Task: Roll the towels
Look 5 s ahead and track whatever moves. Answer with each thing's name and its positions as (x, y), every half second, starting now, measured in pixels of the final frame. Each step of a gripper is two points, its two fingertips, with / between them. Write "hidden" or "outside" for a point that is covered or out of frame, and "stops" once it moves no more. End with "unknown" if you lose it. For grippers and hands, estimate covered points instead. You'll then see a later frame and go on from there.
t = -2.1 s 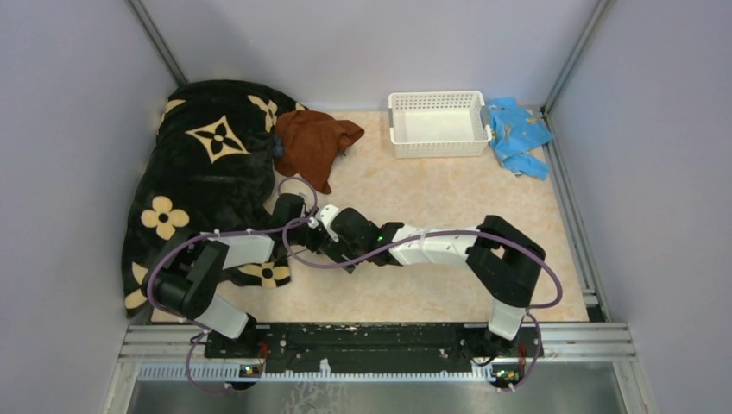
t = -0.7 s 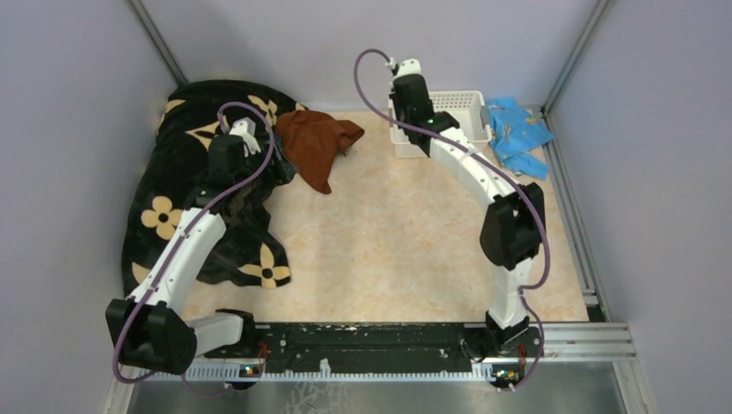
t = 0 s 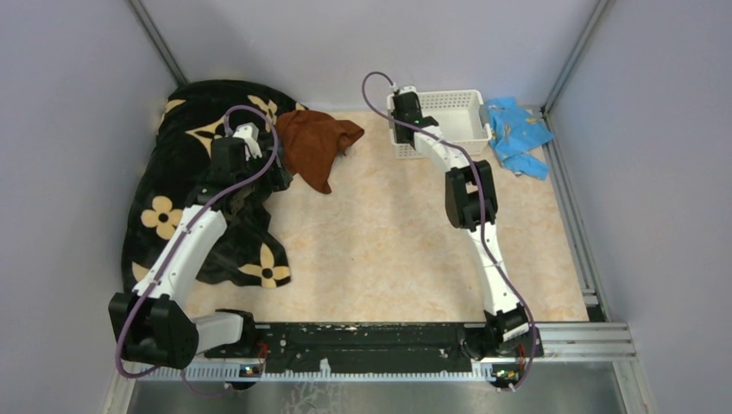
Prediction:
brown towel: (313, 144) (313, 144) (313, 144) (313, 144) (313, 144) (313, 144) (313, 144) (313, 144) (313, 144) (316, 141) (337, 118)
robot's left gripper: (267, 181)/(291, 177) (268, 184)/(291, 179) (268, 185)/(291, 179) (269, 185)/(291, 180) (270, 186)/(292, 181) (270, 187)/(292, 181) (275, 187)/(295, 181) (307, 181)/(329, 178) (312, 164)/(333, 165) (314, 150)/(314, 150) (320, 52)/(320, 52)
robot's right gripper: (402, 137)/(408, 136) (395, 138)/(407, 138) (398, 140)/(409, 140) (396, 141)/(408, 141) (395, 147)/(410, 147) (394, 149)/(412, 150) (399, 132)/(424, 133) (417, 162)/(444, 163) (420, 184)/(446, 186) (421, 183)/(447, 185) (425, 179)/(451, 180)

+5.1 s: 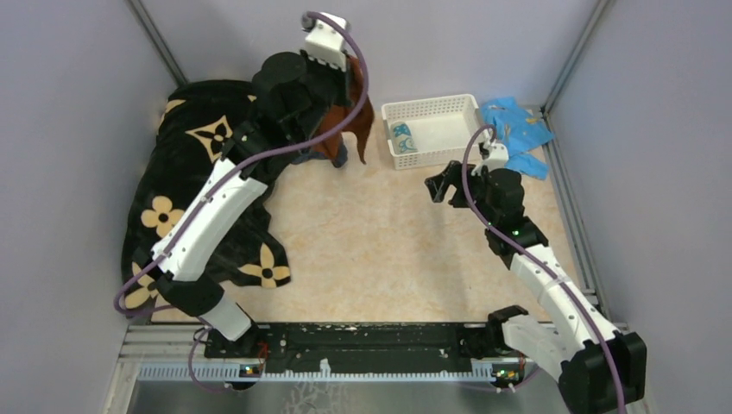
brown towel: (344, 110) (437, 210) (398, 236) (396, 234) (398, 229) (402, 224) stops
robot's left gripper: (353, 63)/(353, 63) (390, 138)/(390, 138) (326, 182)/(347, 193) (307, 223)/(329, 223) (320, 227)/(329, 227) (295, 207)/(300, 207) (303, 204)/(319, 204) (303, 219)/(316, 226) (317, 213)/(324, 221) (321, 223)/(323, 225) (318, 221)/(318, 221)
robot's right gripper: (428, 178)/(455, 180) (447, 175)/(476, 178) (430, 201)/(456, 202) (410, 244)/(432, 245) (429, 218)/(448, 229) (448, 209)/(467, 224) (447, 212)/(469, 224) (443, 221)/(465, 230) (439, 222)/(462, 230) (440, 222)/(463, 230) (448, 227)/(473, 237)

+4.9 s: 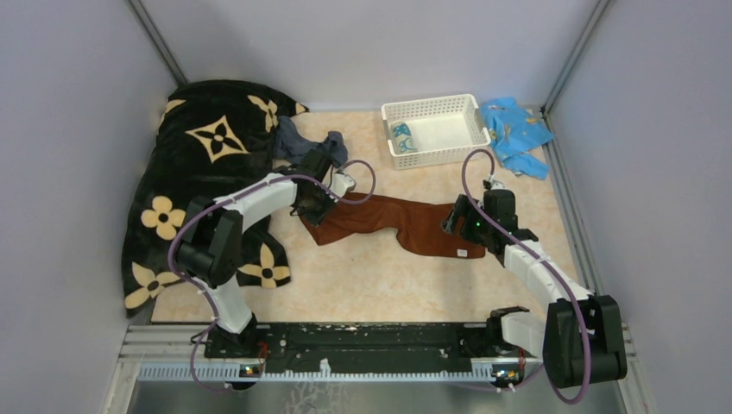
brown towel: (400, 224) (400, 223) (402, 223) (403, 223) (403, 223) (389, 211) (394, 190) (404, 219) (406, 233) (403, 218) (399, 170)
robot's left gripper: (320, 224)/(320, 224) (310, 213)/(310, 213) (306, 209)/(306, 209) (306, 209)/(306, 209) (306, 209)/(306, 209) (298, 194)/(298, 194) (254, 150)/(254, 150) (258, 167)/(258, 167) (301, 191)/(301, 191) (308, 161)/(308, 161) (271, 134)/(271, 134)
robot's right gripper: (443, 224)/(467, 233) (469, 231)/(493, 243) (478, 246)/(492, 256) (480, 250)/(488, 258) (480, 251)/(481, 252) (491, 220)/(491, 220) (546, 168)/(547, 169) (562, 182)/(563, 183) (510, 190)/(511, 190) (506, 170)/(507, 170) (527, 147)/(528, 148)

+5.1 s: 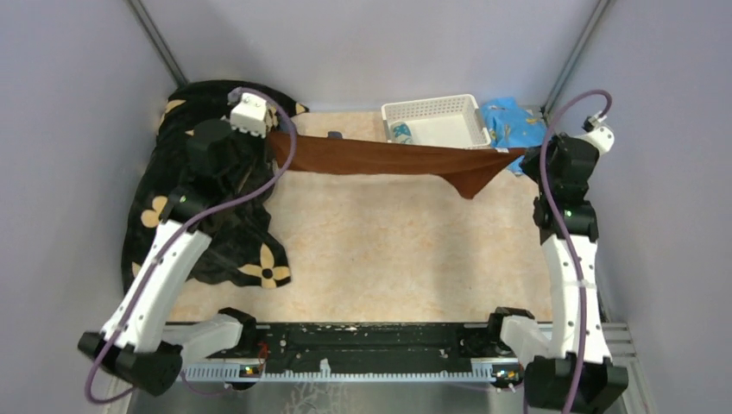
brown towel: (398, 159) (398, 206) (403, 213) (406, 217) (404, 216) (398, 212) stops
robot's left gripper: (262, 134)/(262, 134) (262, 163)/(262, 163) (310, 184)/(310, 184) (310, 172)/(310, 172) (304, 169)/(304, 169) (296, 166)/(296, 166) (294, 161)/(294, 161) (294, 154)/(294, 154) (290, 179)/(290, 179) (293, 208)/(293, 208) (294, 223)/(294, 223)
robot's right gripper: (532, 149)/(533, 149) (546, 155)/(547, 156) (507, 187)/(508, 188) (511, 170)/(512, 170) (511, 179)/(511, 179) (505, 174)/(505, 174) (503, 166)/(504, 166) (505, 157)/(505, 157) (509, 192)/(509, 192) (510, 221)/(511, 221) (509, 223)/(510, 224)

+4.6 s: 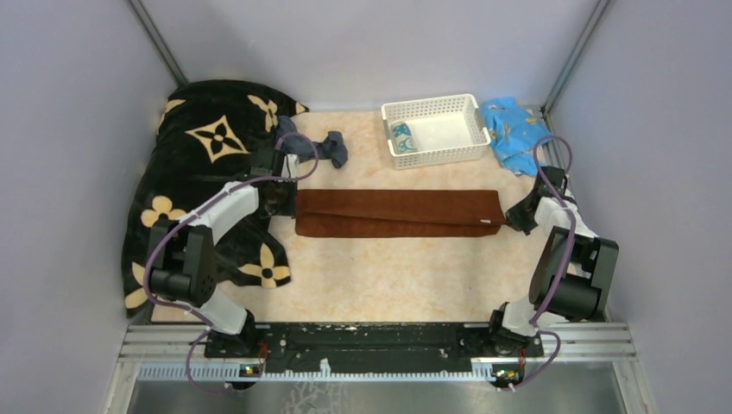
robot's left gripper: (294, 214)/(294, 214) (294, 223)/(294, 223) (293, 222)/(293, 222) (290, 236)/(301, 235) (292, 201)/(306, 199) (305, 199)/(310, 198) (302, 191)/(308, 188) (300, 195)/(307, 192) (301, 208)/(304, 206) (299, 204)/(307, 201) (307, 186)/(314, 182)
robot's right gripper: (510, 224)/(511, 224) (509, 223)/(509, 224) (511, 219)/(512, 219) (503, 232)/(511, 242) (496, 195)/(511, 210) (479, 184)/(489, 197) (486, 178)/(495, 190) (478, 182)/(489, 194) (485, 207)/(496, 220) (493, 205)/(503, 219) (489, 171)/(499, 183)

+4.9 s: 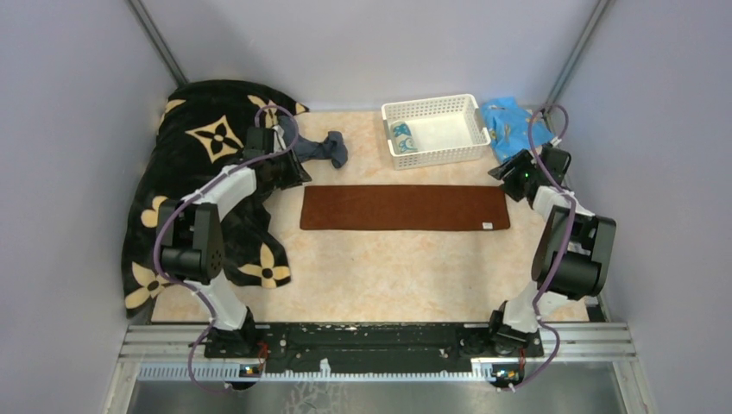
brown towel: (405, 207) (406, 205) (408, 203) (408, 202) (408, 202) (408, 202) (414, 203) (442, 205) (425, 203) (410, 200) (402, 199)
robot's left gripper: (303, 183)/(311, 179) (306, 189)/(312, 185) (303, 188)/(312, 183) (292, 171)/(306, 167) (284, 186)/(300, 184) (283, 184)/(299, 183) (284, 184)/(300, 183) (292, 190)/(307, 189) stops
robot's right gripper: (491, 173)/(501, 185) (488, 173)/(498, 185) (489, 173)/(502, 184) (504, 187)/(518, 195) (501, 200)/(513, 205) (496, 202)/(507, 205) (508, 204)/(508, 204) (547, 199)/(548, 200) (458, 182)/(459, 182) (402, 173)/(403, 173) (379, 179)/(379, 180)

